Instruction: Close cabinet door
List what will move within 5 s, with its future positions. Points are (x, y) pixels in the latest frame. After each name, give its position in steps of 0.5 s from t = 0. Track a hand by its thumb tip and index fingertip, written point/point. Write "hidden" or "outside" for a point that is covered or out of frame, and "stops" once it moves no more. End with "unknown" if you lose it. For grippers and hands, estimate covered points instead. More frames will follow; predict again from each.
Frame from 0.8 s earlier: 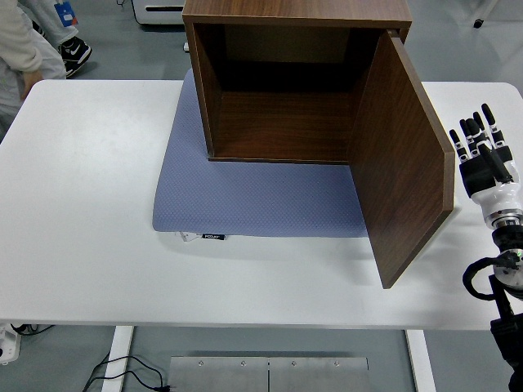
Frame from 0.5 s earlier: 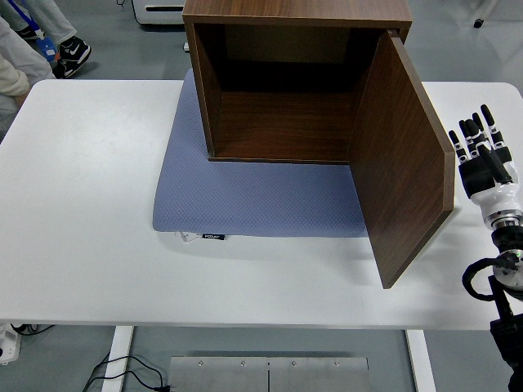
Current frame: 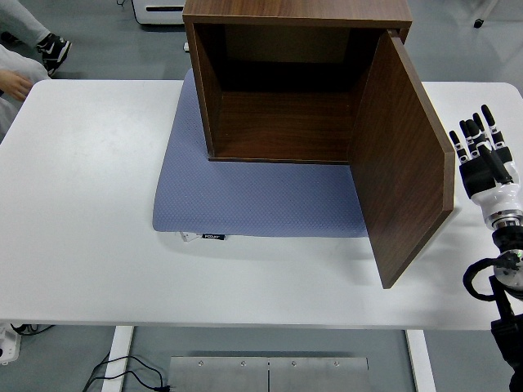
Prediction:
wooden cabinet door with white handle: (400, 159) (400, 159) (400, 159) (400, 159) (400, 159) (400, 159) (400, 159) (393, 159) (370, 157) (347, 152) (329, 144)
black and white robot hand: (469, 121)/(485, 106) (468, 121)/(482, 106) (470, 122)/(485, 107) (473, 123)/(488, 107) (485, 119)/(501, 102) (504, 133)/(519, 112) (491, 181)/(499, 149) (440, 224)/(442, 179) (392, 236)/(390, 190) (357, 225)/(359, 183) (338, 214)/(341, 174)

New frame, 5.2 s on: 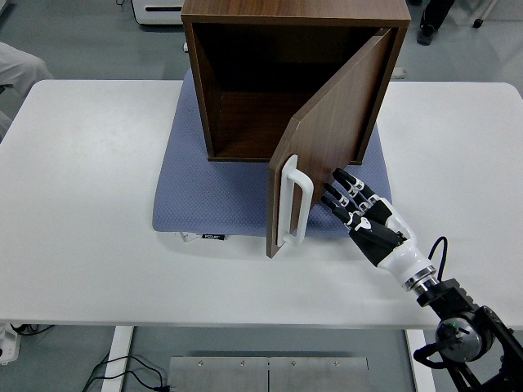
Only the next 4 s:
wooden cabinet door with white handle: (323, 140) (300, 117) (295, 106) (294, 103) (293, 95) (293, 91) stops
black and white robot hand: (333, 210)/(336, 170) (321, 186)/(325, 149) (297, 187)/(299, 149) (274, 185)/(272, 144) (263, 162)/(260, 122) (267, 135)/(269, 99) (273, 128)/(277, 95) (278, 152)/(274, 113) (335, 161)/(331, 121)

